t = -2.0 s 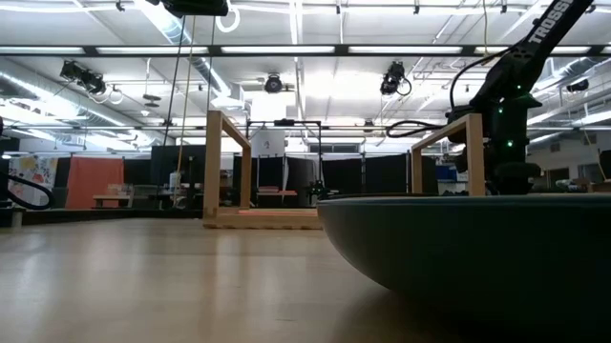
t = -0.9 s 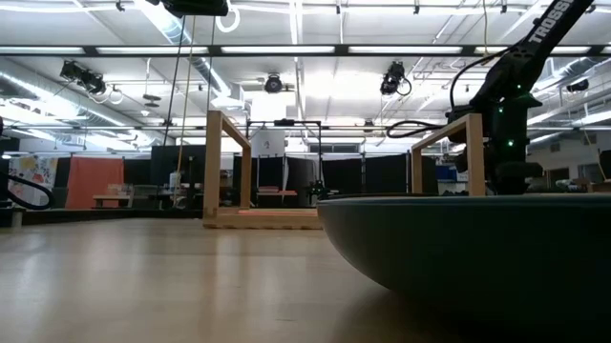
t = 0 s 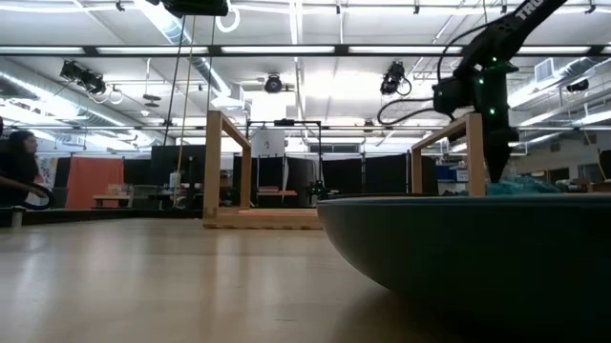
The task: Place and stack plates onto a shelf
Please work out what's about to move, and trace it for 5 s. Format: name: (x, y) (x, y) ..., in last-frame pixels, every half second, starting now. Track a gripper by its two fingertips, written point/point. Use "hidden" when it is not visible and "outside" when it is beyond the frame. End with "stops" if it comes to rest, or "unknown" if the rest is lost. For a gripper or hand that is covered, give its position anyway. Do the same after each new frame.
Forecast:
translucent blue plate: (511, 196) (492, 166) (475, 136) (455, 113) (433, 93) (401, 79) (357, 68) (317, 97) (292, 155) (280, 175) (281, 183)
robot's right gripper: (496, 184)/(496, 184) (479, 144)/(479, 144) (471, 112)/(471, 112) (462, 81)/(462, 81) (442, 66)/(442, 66) (418, 56)/(418, 56) (378, 43)/(378, 43) (333, 80)/(333, 80) (306, 142)/(306, 142) (296, 156)/(296, 156) (298, 162)/(298, 162)

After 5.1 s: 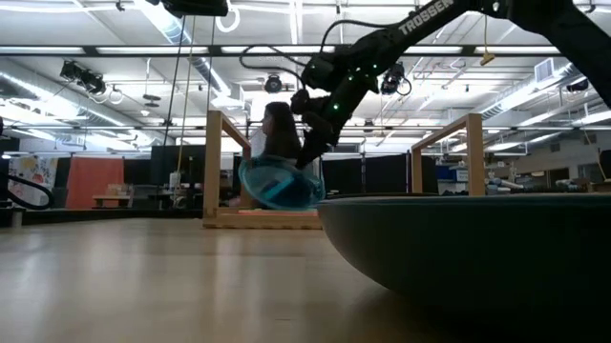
translucent blue plate: (282, 184) (282, 187) (283, 199) (284, 208) (284, 211) (284, 212) (284, 212) (284, 212) (284, 212) (284, 212) hidden
dark green plate: (496, 255) (496, 255) (496, 255) (496, 255) (496, 255) (496, 255) (496, 255) (496, 255) (496, 255) (496, 255) (511, 255)
robot's left gripper: (228, 12)/(223, 5) (227, 15)/(222, 7) (227, 15)/(222, 7) (227, 15)/(222, 7) (227, 15)/(222, 7) (226, 16)/(223, 4) outside outside (259, 30)/outside (291, 164)/(300, 124) (346, 220)/(371, 177)
robot's right gripper: (297, 165)/(297, 165) (297, 171)/(297, 171) (297, 170)/(298, 170) (295, 170)/(299, 171) (293, 168)/(298, 169) (312, 96)/(315, 105) outside/(359, 16) outside/(427, 27) (467, 26)/(458, 61) stops

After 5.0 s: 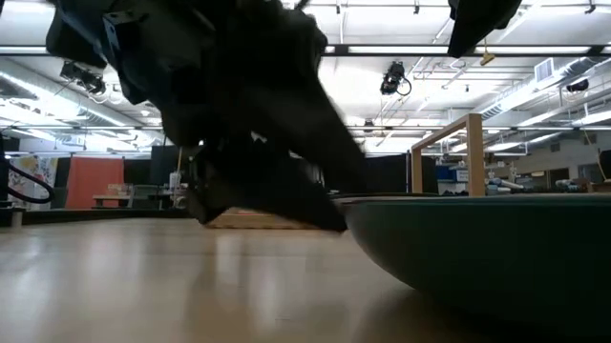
dark green plate: (511, 255) (500, 257) (473, 205) (345, 161) (333, 220) (317, 180) (339, 170) (345, 168) (349, 166) (362, 149) (368, 120)
robot's left gripper: (346, 220)/(371, 177) (336, 228)/(366, 201) (285, 262)/(305, 250) (295, 255)/(297, 254) (290, 218)/(291, 217) (263, 149)/(264, 149) (276, 140)/(277, 140) (279, 140)/(280, 140) (281, 141)/(282, 141) (288, 136)/(290, 136) (290, 135)/(294, 131)
robot's right gripper: (465, 24)/(456, 60) (465, 24)/(456, 60) (465, 24)/(456, 60) (465, 24)/(456, 60) (462, 10)/(457, 53) (388, 19)/(402, 54) (385, 43)/(399, 69) (390, 97)/(404, 118) (389, 107)/(400, 123) (399, 119)/(401, 122) (397, 120)/(398, 121)

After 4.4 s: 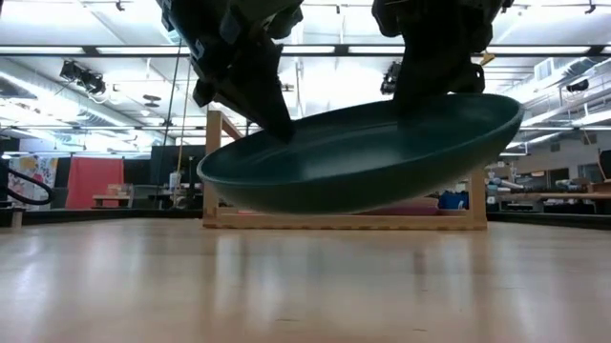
dark green plate: (361, 154) (367, 126) (373, 97) (373, 118) (373, 139) (375, 152) (377, 168) (382, 182) (382, 191) stops
robot's left gripper: (289, 136)/(290, 136) (288, 136)/(293, 133) (270, 93)/(273, 87) (194, 5)/outside outside outside stops
robot's right gripper: (396, 116)/(400, 121) (397, 120)/(398, 121) (392, 127)/(392, 128) (368, 103)/(369, 104) (377, 122)/(378, 123) (387, 137)/(387, 137) (388, 155)/(389, 155) (394, 163)/(395, 163) (393, 163)/(395, 163) (389, 163)/(395, 163) (387, 163)/(395, 163)

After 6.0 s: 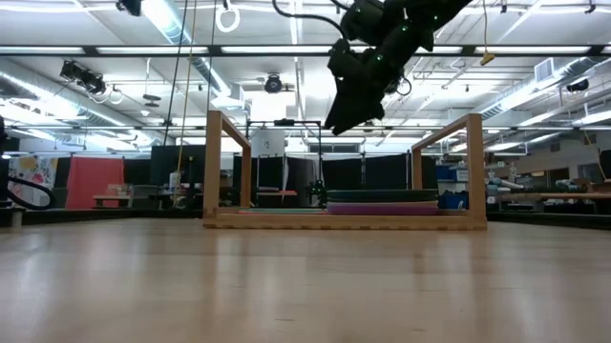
robot's left gripper: outside outside (124, 6)/(120, 1) (157, 51)/(155, 48) (161, 75)/(158, 72) (161, 77)/(158, 74) (161, 80)/(158, 78) stops
robot's right gripper: (327, 128)/(335, 135) (316, 72)/(318, 87) outside outside outside outside outside/(495, 8) (498, 22)/(478, 45) (487, 51)/(471, 70) (486, 81)/(471, 95) (486, 81)/(470, 95)

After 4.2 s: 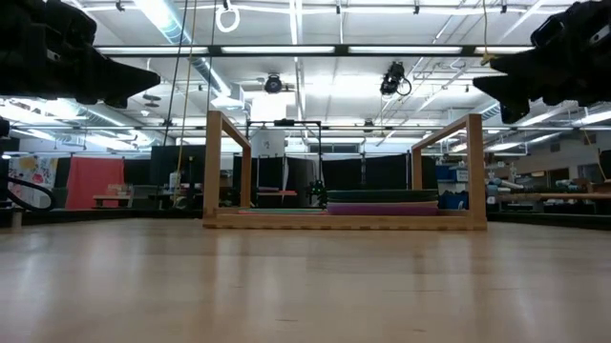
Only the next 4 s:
robot's right gripper: (487, 66)/(471, 83) (486, 81)/(470, 95) stops

